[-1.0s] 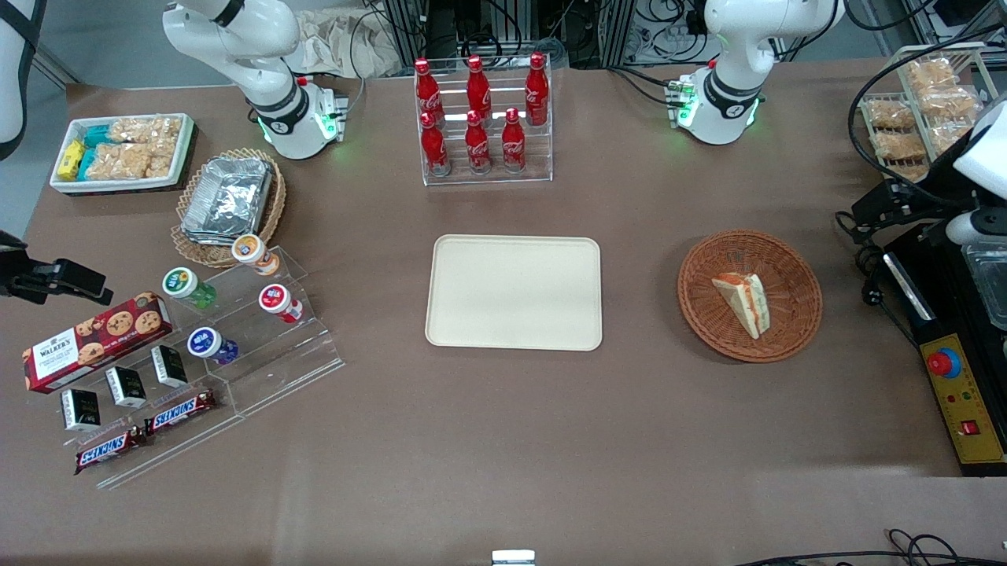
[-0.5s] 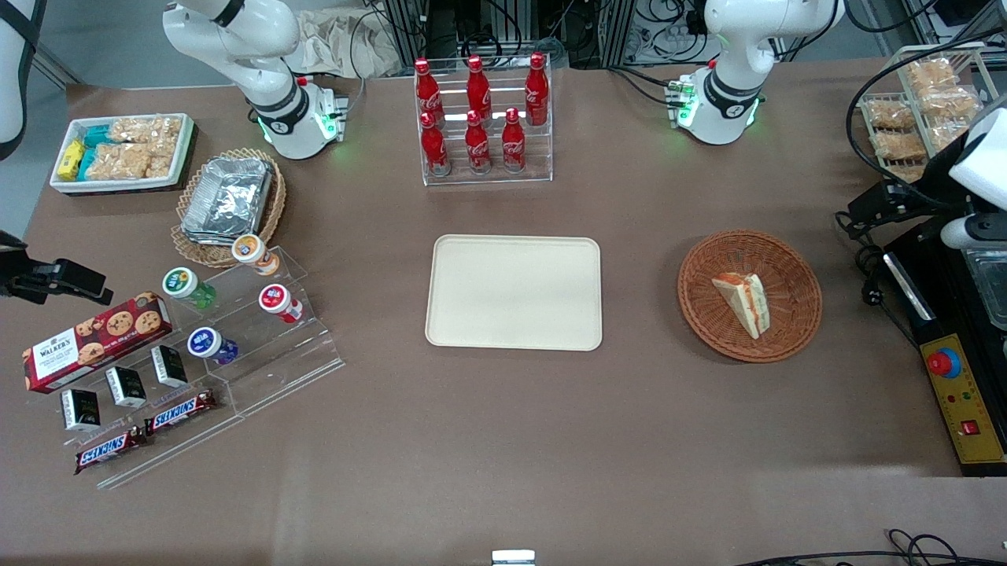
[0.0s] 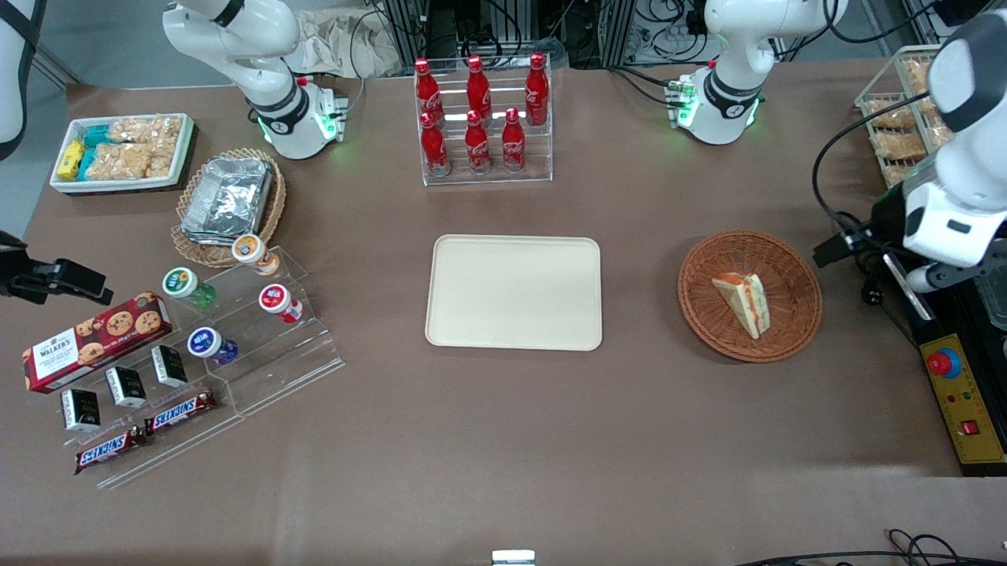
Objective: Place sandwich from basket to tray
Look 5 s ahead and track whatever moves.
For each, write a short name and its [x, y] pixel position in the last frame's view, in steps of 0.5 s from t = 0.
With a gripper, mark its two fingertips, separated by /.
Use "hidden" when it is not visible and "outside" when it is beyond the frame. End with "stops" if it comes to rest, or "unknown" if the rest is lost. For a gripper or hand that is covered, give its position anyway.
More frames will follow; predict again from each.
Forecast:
wrapped triangular sandwich: [744, 302] [744, 302] [744, 302] [745, 301] [750, 299] [755, 296] [759, 281] [717, 283] [651, 294] [586, 305] [575, 307]
gripper: [818, 264]/[869, 244] [784, 283]/[820, 257] [757, 291]/[787, 265] [738, 297]/[766, 272] [734, 297]/[759, 276] [745, 293]/[757, 283] [764, 269]/[774, 262] [688, 259]/[701, 253] [611, 281]/[622, 277] [572, 288]/[583, 285] [569, 294]/[580, 291]

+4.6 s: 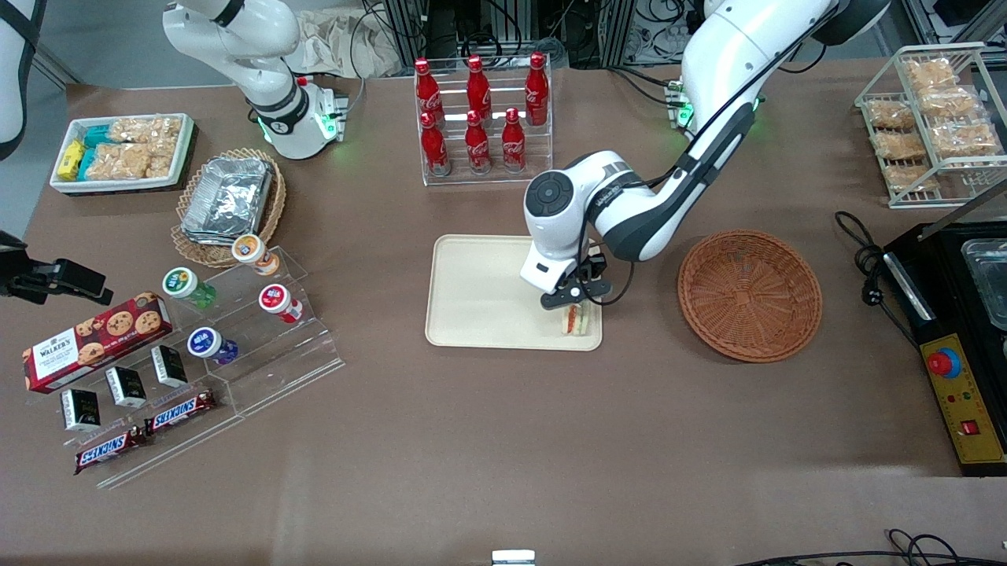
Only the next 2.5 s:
gripper: [571, 288]/[581, 285] [568, 294]/[582, 291] [552, 301]/[592, 292] [553, 305]/[599, 286] [663, 286]/[716, 254] [823, 223]/[895, 217]

